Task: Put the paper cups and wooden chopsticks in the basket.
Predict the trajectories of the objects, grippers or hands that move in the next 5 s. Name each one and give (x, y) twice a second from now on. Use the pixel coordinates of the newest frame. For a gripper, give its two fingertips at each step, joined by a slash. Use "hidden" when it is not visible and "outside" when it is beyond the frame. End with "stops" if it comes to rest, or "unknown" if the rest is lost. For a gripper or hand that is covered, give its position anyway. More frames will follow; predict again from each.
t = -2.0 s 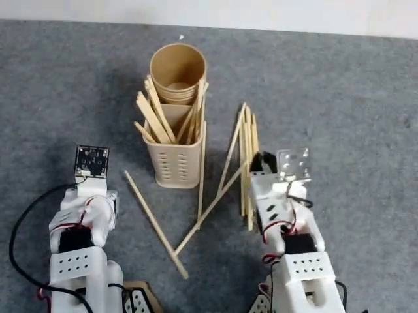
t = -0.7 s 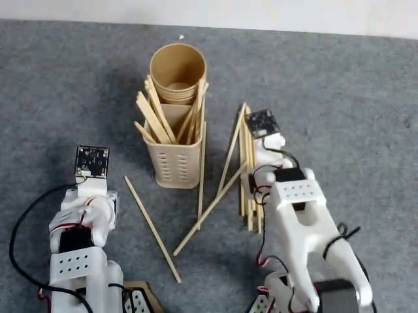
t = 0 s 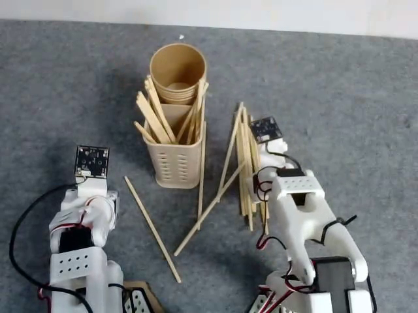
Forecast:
wooden chopstick: (259, 179) (242, 106) (226, 33) (166, 65) (160, 109) (161, 117) stops
wooden chopstick: (259, 166) (243, 91) (227, 16) (167, 46) (163, 100) (163, 112) stops
left gripper: (106, 209)/(101, 209) (106, 209)/(101, 209) (106, 209)/(101, 209) (106, 209)/(101, 209) (106, 209)/(101, 209) (99, 199)/(92, 199) (104, 194)/(94, 194) (119, 193)/(106, 193) (134, 192)/(117, 192) (138, 192)/(119, 192) (134, 193)/(115, 192)
right gripper: (256, 182)/(263, 181) (238, 126)/(247, 124) (219, 69)/(230, 67) (170, 92)/(183, 89) (183, 104)/(200, 95) (258, 171)/(274, 168) (293, 205)/(307, 206) (291, 208)/(305, 209) (289, 211)/(304, 212) stops

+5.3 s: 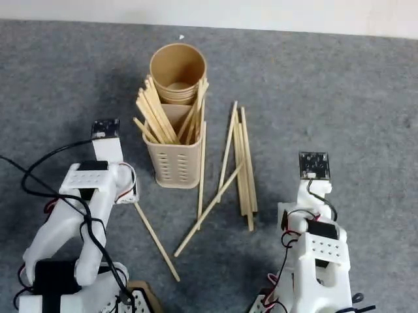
wooden chopstick: (150, 230) (106, 200) (84, 89) (131, 55) (161, 95) (159, 112) stops
left gripper: (132, 193)/(112, 192) (103, 160)/(98, 161) (81, 64)/(75, 65) (128, 21)/(121, 21) (162, 24)/(148, 16) (93, 92)/(76, 88) (63, 167)/(50, 169) (85, 206)/(76, 207) stops
right gripper: (289, 212)/(303, 213) (289, 212)/(303, 213) (289, 212)/(303, 213) (289, 213)/(303, 214) (289, 213)/(303, 214) (284, 206)/(298, 206) (267, 185)/(281, 184) (248, 167)/(261, 165) (246, 167)/(259, 165) (244, 170)/(257, 167) (248, 172)/(256, 170)

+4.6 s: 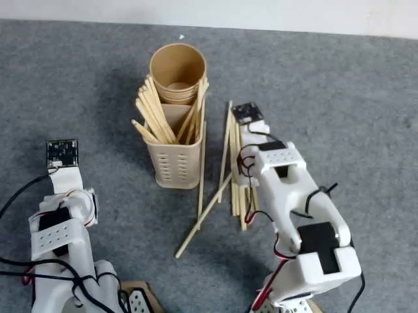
wooden chopstick: (236, 162) (236, 162) (236, 162) hidden (236, 162) (236, 162) (237, 162) (241, 160) (249, 156) stops
wooden chopstick: (240, 177) (240, 177) (240, 177) hidden (240, 177) (240, 177) (240, 176) (245, 155) (256, 102) (205, 67) (177, 72)
wooden chopstick: (248, 160) (250, 160) (241, 65) (180, 46) (166, 99) (166, 112) stops
right gripper: (243, 171)/(256, 168) (250, 172)/(256, 171) (234, 92)/(243, 90) (175, 79)/(187, 77) (187, 97)/(205, 91) (208, 128)/(225, 123) (225, 162)/(239, 159) (240, 167)/(252, 164) (250, 127)/(261, 126) (200, 92)/(212, 91) (170, 80)/(185, 77)

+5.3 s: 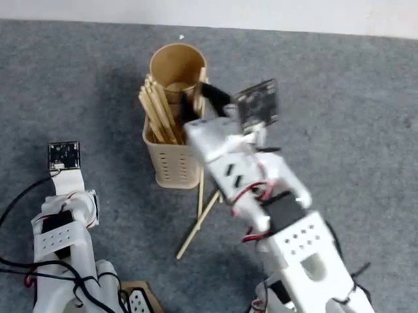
wooden chopstick: (208, 208) (208, 208) (205, 210) (205, 210) (205, 210) (205, 210) (209, 210) (230, 204) (251, 183) (268, 172) (270, 186)
wooden chopstick: (223, 152) (223, 152) (221, 151) (221, 151) (220, 151) (220, 151) (220, 153) (227, 155) (254, 140) (266, 135) (236, 142)
wooden chopstick: (231, 164) (231, 164) (231, 164) (229, 164) (227, 164) (225, 164) (224, 165) (232, 162) (259, 141) (272, 127) (261, 154)
right gripper: (183, 93)/(201, 86) (248, 166)/(265, 164) (221, 184)/(236, 181) (226, 181)/(241, 179) (220, 182)/(236, 179) (213, 182)/(230, 180) (211, 182)/(227, 180) (227, 174)/(235, 173) (252, 158)/(260, 157) (267, 146)/(276, 146) (264, 166)/(278, 166)

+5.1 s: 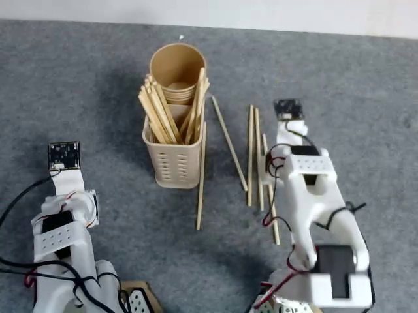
wooden chopstick: (271, 189) (271, 189) (271, 189) (271, 189) (264, 83) (214, 43) (186, 105) (189, 140) stops
wooden chopstick: (259, 159) (259, 159) (259, 159) (266, 159) (265, 62) (216, 25) (188, 76) (190, 106) stops
right gripper: (263, 170)/(279, 170) (261, 172)/(277, 171) (257, 179)/(272, 178) (263, 178)/(273, 177) (256, 94)/(266, 94) (205, 58)/(217, 58) (178, 72)/(207, 62) (199, 106)/(235, 94) (229, 153)/(261, 148) (240, 174)/(268, 170) (234, 177)/(260, 172)

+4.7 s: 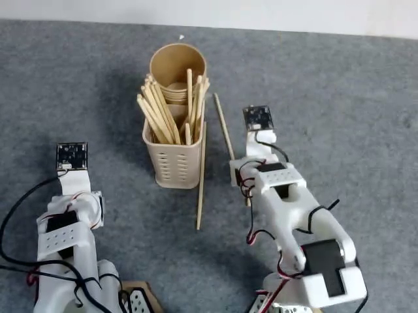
wooden chopstick: (229, 142) (229, 142) (240, 140) (255, 88) (197, 68) (166, 65) (177, 90) (188, 115) (195, 130) stops
wooden chopstick: (250, 155) (250, 155) (252, 155) (257, 104) (200, 80) (169, 74) (180, 95) (190, 116) (197, 129) stops
right gripper: (240, 175)/(266, 171) (230, 179)/(256, 173) (250, 164)/(258, 162) (250, 124)/(260, 124) (193, 104)/(204, 103) (163, 108)/(176, 106) (175, 148)/(191, 146) (187, 188)/(205, 185) (196, 215)/(215, 212) (198, 222)/(215, 219) (195, 217)/(211, 214)

